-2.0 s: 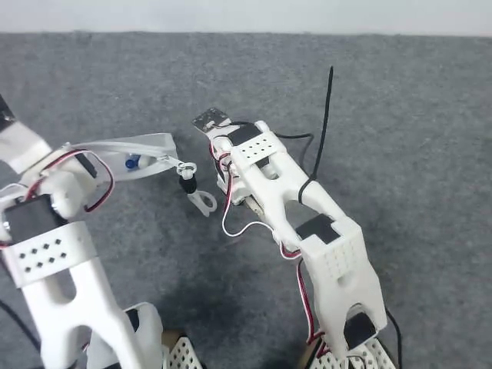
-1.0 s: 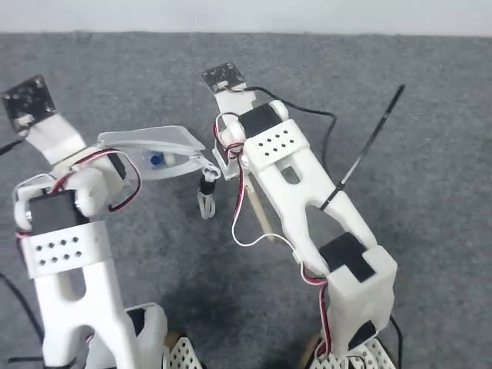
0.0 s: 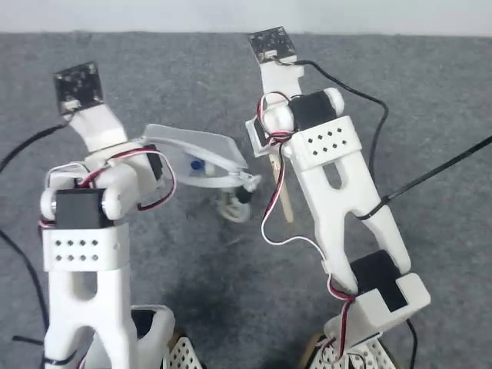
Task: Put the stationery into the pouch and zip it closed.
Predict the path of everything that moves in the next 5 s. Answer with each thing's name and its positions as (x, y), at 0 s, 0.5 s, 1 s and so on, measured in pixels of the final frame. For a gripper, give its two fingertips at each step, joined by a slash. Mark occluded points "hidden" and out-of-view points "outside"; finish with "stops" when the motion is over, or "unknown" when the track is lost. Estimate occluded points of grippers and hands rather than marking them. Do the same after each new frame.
translucent zip pouch: (192, 156) (195, 158) (195, 158) (192, 158) (192, 158) (193, 158) (193, 157) (193, 155) (191, 154) (191, 155) (178, 158)
beige pen: (277, 169) (281, 159) (281, 171) (276, 215) (251, 181) (231, 161) (212, 149) (196, 150) (201, 158) hidden hidden
left gripper: (144, 155)/(147, 158) (147, 155)/(150, 158) (147, 155)/(150, 158) (144, 155)/(147, 158) (144, 155)/(147, 158) (144, 155)/(147, 158) (144, 155)/(147, 158) (144, 155)/(147, 158) (145, 155)/(148, 158) (143, 155)/(146, 158) (131, 156)/(134, 159)
right gripper: (264, 145)/(274, 141) (267, 132)/(280, 129) (263, 142)/(281, 138) (253, 192)/(275, 185) (243, 171)/(266, 161) (223, 154)/(243, 143) (204, 145)/(221, 134) (184, 146)/(202, 138) (176, 148)/(204, 122) (195, 157)/(216, 135) (209, 178)/(231, 157)

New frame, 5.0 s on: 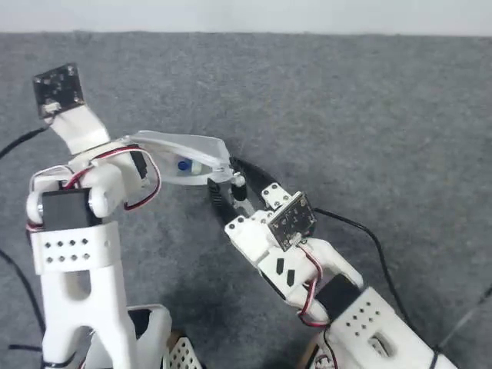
translucent zip pouch: (178, 158) (175, 158) (173, 158) (171, 158) (171, 158) (171, 158) (171, 158) (172, 160) (176, 158) (196, 163) (217, 167)
left gripper: (131, 156)/(134, 159) (128, 157)/(131, 160) (126, 157)/(129, 160) (125, 157)/(128, 160) (124, 157)/(127, 160) (124, 157)/(127, 160) (124, 157)/(127, 160) (125, 155)/(128, 158) (138, 141)/(141, 144) (176, 146)/(180, 150) (214, 152)/(219, 155)
right gripper: (209, 178)/(231, 157) (221, 193)/(240, 175) (220, 193)/(237, 176) (219, 192)/(234, 178) (219, 190)/(231, 181) (217, 186)/(236, 170) (218, 185)/(234, 175) (218, 188)/(231, 184) (220, 228)/(230, 222) (225, 236)/(236, 228) (230, 243)/(242, 233)

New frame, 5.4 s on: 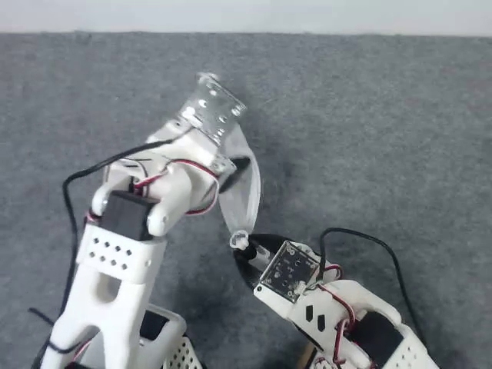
translucent zip pouch: (233, 171) (251, 175) (268, 178) (277, 178) (280, 174) (282, 170) (289, 167) (297, 165) (302, 167) (303, 177) (302, 181)
beige pen: hidden hidden (278, 171) (280, 169) (282, 165) (284, 162) (289, 160) (294, 158) (297, 161) (298, 171) (297, 174)
left gripper: (245, 156)/(251, 160) (232, 155)/(250, 167) (218, 154)/(249, 175) (203, 155)/(241, 178) (185, 158)/(229, 178) (168, 160)/(216, 178) (182, 171)/(230, 197) (205, 183)/(249, 220) (229, 191)/(269, 234) (254, 192)/(287, 234) (271, 192)/(296, 229)
right gripper: (234, 250)/(248, 238) (237, 247)/(251, 234) (240, 243)/(254, 231) (245, 237)/(260, 225) (252, 229)/(267, 217) (259, 221)/(274, 209) (271, 216)/(287, 205) (285, 213)/(302, 202) (293, 215)/(310, 205) (293, 227)/(310, 216) (292, 234)/(309, 223)

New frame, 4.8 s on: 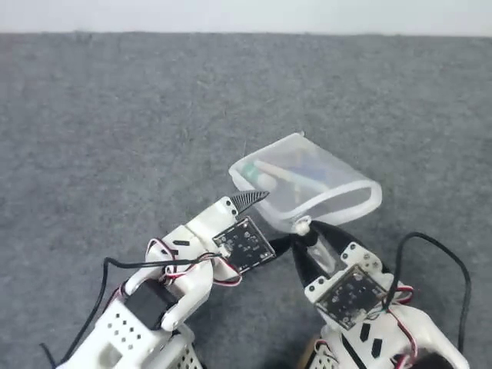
translucent zip pouch: (304, 183) (301, 178) (298, 173) (295, 169) (294, 173) stops
beige pen: (298, 177) (295, 171) (291, 165) (288, 161) (291, 165) stops
left gripper: (270, 192)/(298, 234) (274, 192)/(293, 222) (278, 192)/(287, 210) (281, 193)/(284, 201) (281, 197)/(283, 204) stops
right gripper: (293, 234)/(310, 223) (292, 234)/(308, 223) (291, 234)/(307, 223) (297, 228)/(313, 215) (322, 181)/(336, 176) (329, 174)/(344, 167) (346, 169)/(360, 164) (362, 164)/(376, 161) (347, 186)/(369, 177) (320, 208)/(344, 196) (310, 212)/(327, 203)

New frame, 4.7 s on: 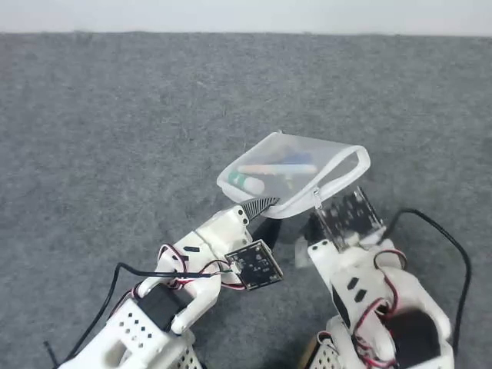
translucent zip pouch: (291, 172) (291, 172) (291, 172) (290, 170) (289, 170) (286, 171) (283, 173) (279, 173) (273, 174) (271, 173) (249, 155)
beige pen: (288, 165) (288, 165) (288, 165) (284, 164) (283, 164) (280, 165) (277, 166) (273, 167) (268, 167) (264, 165) (244, 150)
left gripper: (280, 198)/(282, 206) (280, 198)/(282, 206) (280, 198)/(282, 206) (280, 196)/(282, 204) (281, 197)/(283, 205) (281, 199)/(284, 207) (281, 201)/(284, 208) (281, 202)/(284, 209) (281, 203)/(283, 210) (277, 201)/(280, 208) (245, 176)/(250, 182)
right gripper: (311, 213)/(333, 200) (310, 211)/(323, 204) (327, 201)/(337, 195) (336, 185)/(347, 182) (348, 173)/(360, 170) (362, 164)/(373, 162) (376, 156)/(386, 154) (385, 152)/(395, 151) (380, 160)/(390, 160) (374, 163)/(384, 162) (346, 163)/(356, 161)

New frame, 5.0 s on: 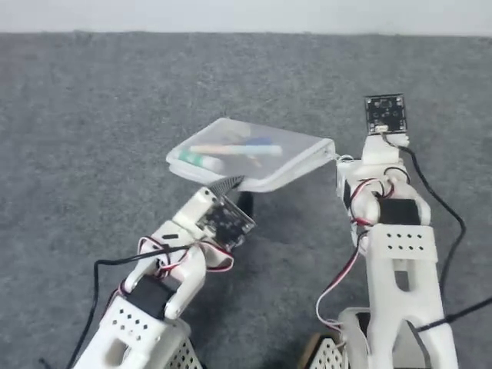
translucent zip pouch: (249, 155) (232, 155) (225, 174) (235, 194) stops
beige pen: (244, 150) (239, 146) (228, 155) (228, 165) stops
left gripper: (245, 176)/(250, 182) (232, 173)/(238, 178) (225, 172)/(267, 191) (224, 171)/(266, 188) (224, 171)/(242, 179) (214, 164)/(220, 168) (196, 159)/(201, 161) (185, 160)/(189, 161) (188, 161)/(192, 163) (181, 174)/(186, 176) (177, 182)/(181, 184)
right gripper: (346, 163)/(356, 161) (318, 168)/(328, 165) (317, 183)/(327, 180) (315, 188)/(327, 184) (309, 186)/(325, 181) (311, 180)/(319, 179) (314, 175)/(319, 174) (314, 175)/(319, 174) (315, 178)/(319, 177) (316, 193)/(322, 191) (317, 202)/(323, 200)

